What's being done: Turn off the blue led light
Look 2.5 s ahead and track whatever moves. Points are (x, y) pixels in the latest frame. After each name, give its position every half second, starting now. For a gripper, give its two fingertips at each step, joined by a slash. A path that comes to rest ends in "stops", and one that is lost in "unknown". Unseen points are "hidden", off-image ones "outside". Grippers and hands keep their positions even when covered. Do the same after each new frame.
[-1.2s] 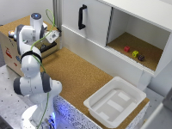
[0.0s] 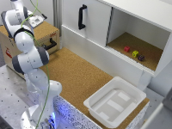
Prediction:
gripper: (32, 30)/(24, 35) (27, 27)/(18, 31) (20, 27)/(9, 29) (18, 27)/(8, 30) (17, 28)/(11, 29) (16, 30)/(16, 30)

